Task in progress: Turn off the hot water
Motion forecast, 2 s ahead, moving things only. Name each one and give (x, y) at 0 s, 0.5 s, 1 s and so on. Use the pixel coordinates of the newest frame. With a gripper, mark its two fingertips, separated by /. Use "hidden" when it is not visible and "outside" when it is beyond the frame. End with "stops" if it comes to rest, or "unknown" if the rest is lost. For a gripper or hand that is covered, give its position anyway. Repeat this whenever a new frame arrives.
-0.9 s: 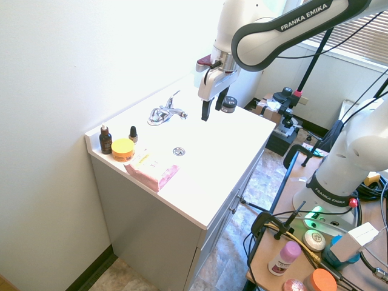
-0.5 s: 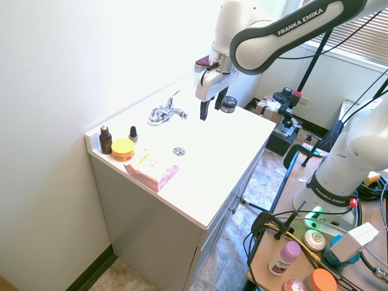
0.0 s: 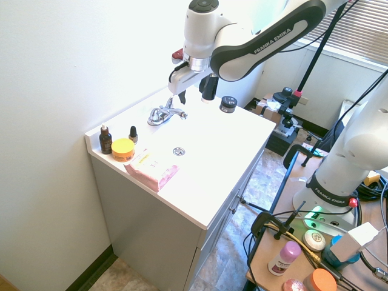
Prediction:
chrome faucet lever handle: (172, 100) (170, 101) (169, 101) (166, 103) (157, 109)
robot gripper: (184, 104)/(201, 92) (174, 109)/(192, 98) (164, 115)/(182, 103) (158, 120)/(176, 109) (164, 123)/(182, 112)

